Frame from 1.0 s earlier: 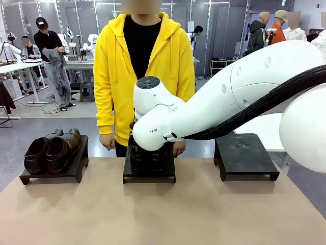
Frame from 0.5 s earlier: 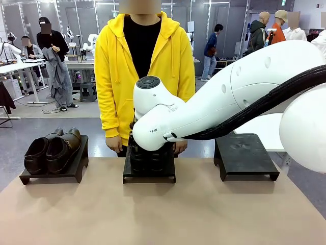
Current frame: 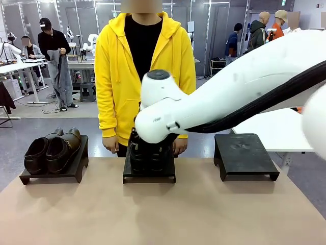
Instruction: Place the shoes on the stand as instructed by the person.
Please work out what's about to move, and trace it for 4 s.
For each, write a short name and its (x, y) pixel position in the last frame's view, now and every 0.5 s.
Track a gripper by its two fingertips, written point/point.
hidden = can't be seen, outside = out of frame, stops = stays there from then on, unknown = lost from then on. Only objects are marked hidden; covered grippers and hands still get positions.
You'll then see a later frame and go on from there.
robot's right gripper: (159, 150)/(138, 147) (182, 146)/(162, 135) (240, 156)/(230, 133) (313, 167)/(308, 138) outside stops

